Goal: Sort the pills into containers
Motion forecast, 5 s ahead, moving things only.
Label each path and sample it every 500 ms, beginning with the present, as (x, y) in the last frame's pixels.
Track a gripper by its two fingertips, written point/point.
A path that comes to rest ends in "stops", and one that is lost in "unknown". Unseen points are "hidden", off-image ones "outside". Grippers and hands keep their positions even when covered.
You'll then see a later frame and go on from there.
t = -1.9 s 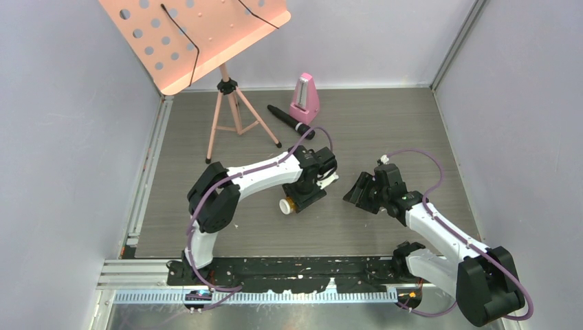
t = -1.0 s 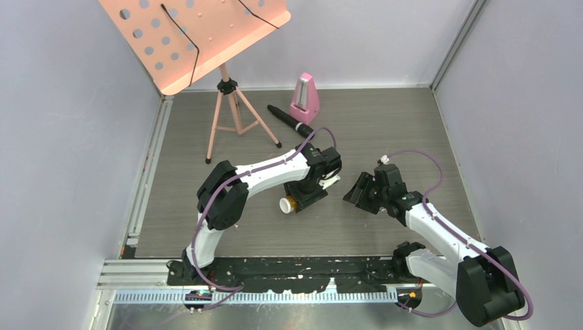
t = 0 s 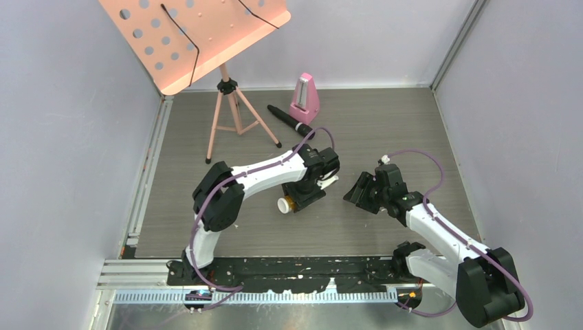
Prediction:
amber pill bottle with white cap: (291, 202) (284, 197) hidden (274, 170) (280, 168) (286, 169) (287, 170) (286, 177) (280, 189) (276, 194) hidden
robot's left gripper: (288, 198)/(296, 210) (286, 193)/(295, 205) (270, 188)/(280, 200) (266, 176)/(277, 188) (286, 165)/(295, 182) (295, 167)/(298, 185) (294, 166)/(298, 182) (284, 161)/(295, 183) (240, 168)/(265, 181) (213, 173)/(243, 177) (215, 174)/(245, 175)
robot's right gripper: (345, 197)/(357, 204) (345, 196)/(357, 203) (347, 177)/(359, 184) (337, 161)/(353, 166) (303, 146)/(314, 142) (288, 161)/(300, 146) (281, 170)/(294, 157) (278, 169)/(289, 162) (273, 179)/(288, 175) (268, 188)/(283, 185) (263, 190)/(286, 184)

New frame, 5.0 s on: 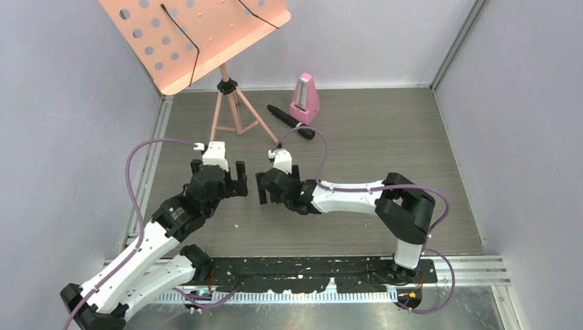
robot's left gripper: (216, 174)/(245, 175) (228, 177)/(251, 173) (256, 185)/(266, 179) (261, 185)/(267, 181) (266, 185)/(270, 182) (267, 186)/(270, 183) (267, 186)/(271, 183) (267, 186)/(270, 184) (267, 184)/(271, 182) (267, 175)/(270, 173) (265, 173)/(269, 171)
robot's right gripper: (263, 190)/(286, 185) (274, 168)/(292, 165) (278, 181)/(286, 180) (279, 181)/(285, 181) (278, 182)/(283, 182) (277, 183)/(282, 183) (275, 184)/(281, 185) (275, 184)/(278, 185) (275, 181)/(278, 182) (275, 173)/(278, 174) (273, 171)/(277, 172)

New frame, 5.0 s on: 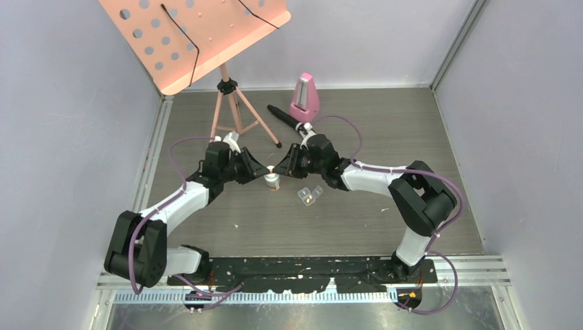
small clear pill box: (311, 195) (311, 195) (311, 195) (311, 195) (310, 195) (309, 197) (311, 208) stops
robot's left gripper: (265, 173)/(269, 171) (258, 168)/(267, 163) (244, 183)/(257, 178) (243, 201)/(256, 194) (246, 200)/(259, 193) (250, 203)/(261, 195) (259, 201)/(269, 193) (268, 206)/(278, 198) (280, 213)/(290, 205) (290, 214)/(297, 207) (297, 215)/(303, 209)
robot's right gripper: (273, 171)/(277, 172) (269, 164)/(282, 166) (316, 167)/(330, 170) (317, 186)/(334, 186) (314, 190)/(320, 189) (314, 192)/(316, 191) (316, 201)/(318, 201) (315, 204)/(318, 204) (309, 205)/(318, 202) (311, 204)/(323, 202) (322, 191)/(332, 193)

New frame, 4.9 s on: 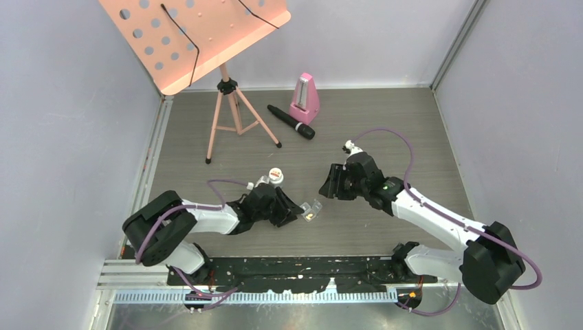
robot's left gripper: (296, 216)/(302, 209) (299, 211)/(304, 205) (300, 211)/(304, 207) (301, 211)/(304, 207) (302, 211)/(305, 207) (303, 211)/(306, 207) (303, 211)/(306, 207) (302, 210)/(305, 206) (301, 210)/(305, 205) (281, 213)/(299, 200) (222, 204)/(245, 193)
robot's right gripper: (320, 191)/(331, 192) (324, 199)/(333, 200) (320, 205)/(327, 206) (324, 198)/(329, 199) (317, 207)/(323, 207) (313, 215)/(320, 215) (312, 215)/(320, 214) (312, 215)/(320, 214) (314, 210)/(327, 210) (323, 194)/(342, 194) (378, 166)/(403, 174)

